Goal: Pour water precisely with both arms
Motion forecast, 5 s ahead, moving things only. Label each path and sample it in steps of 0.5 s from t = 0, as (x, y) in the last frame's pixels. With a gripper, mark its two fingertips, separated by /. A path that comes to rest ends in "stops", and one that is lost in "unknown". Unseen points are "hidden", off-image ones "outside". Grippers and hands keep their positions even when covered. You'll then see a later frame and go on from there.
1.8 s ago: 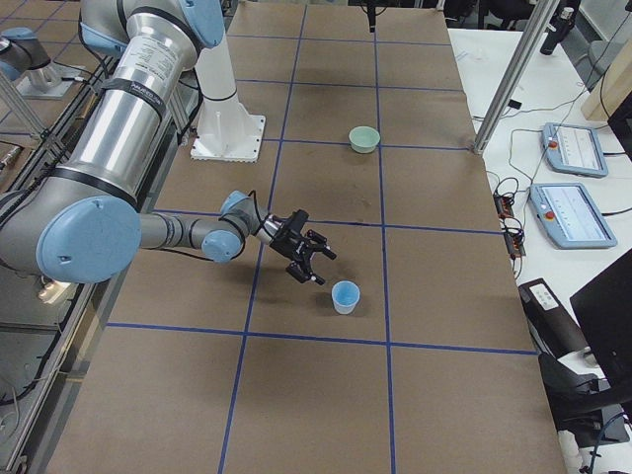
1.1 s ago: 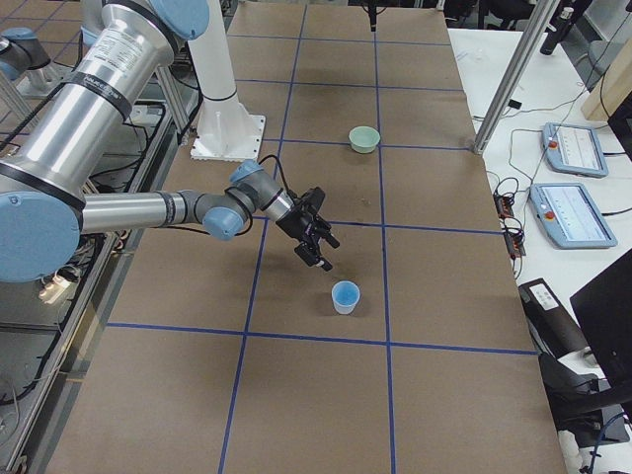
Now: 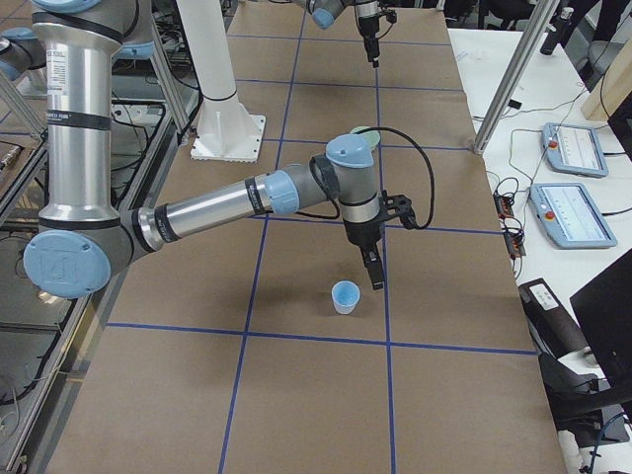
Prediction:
pale green bowl: (364, 139) (364, 139) (364, 139) (364, 139) (364, 139) (364, 139) (364, 139) (365, 136) (368, 129) (371, 121) (370, 107)
robot's left gripper: (373, 61)/(378, 67) (366, 91)/(372, 95) (360, 111)/(366, 116) (361, 118)/(367, 125) (364, 122)/(370, 128) (363, 126)/(367, 131) (362, 129)/(365, 133) (362, 130)/(364, 133) (364, 131)/(364, 131) (369, 120)/(369, 120) (370, 99)/(370, 99)
robot's right gripper: (368, 262)/(378, 288) (371, 276)/(381, 307) (351, 295)/(358, 329) (344, 300)/(350, 334) (345, 299)/(350, 333) stops

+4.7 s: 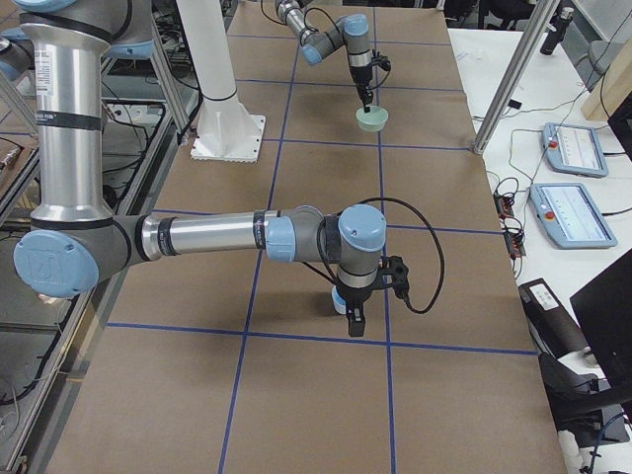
pale green bowl: (372, 118) (369, 99) (366, 79) (363, 60) (357, 58) (352, 56) (348, 60) (344, 64) (342, 66) stops
robot's left gripper: (369, 112)/(370, 112) (370, 89)/(370, 89) (369, 65)/(369, 65) (364, 52)/(364, 52) (355, 50)/(355, 50) (353, 50)/(353, 50) (350, 52)/(350, 52) (345, 57)/(346, 57) (343, 59)/(343, 60) (344, 53)/(344, 59) (358, 33)/(357, 41)

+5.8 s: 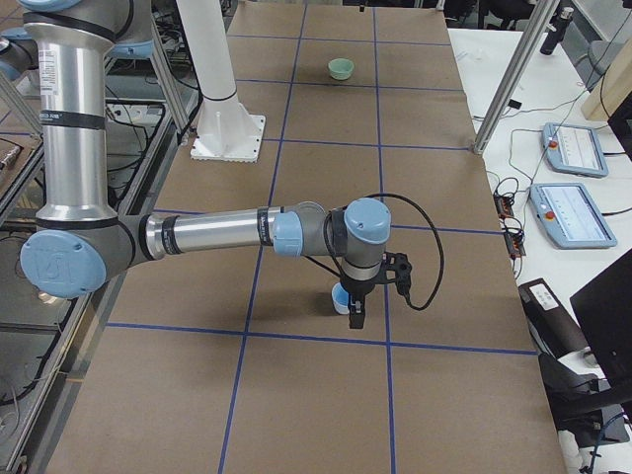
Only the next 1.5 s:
robot's left gripper: (365, 2)/(363, 10) outside/(362, 4) outside outside

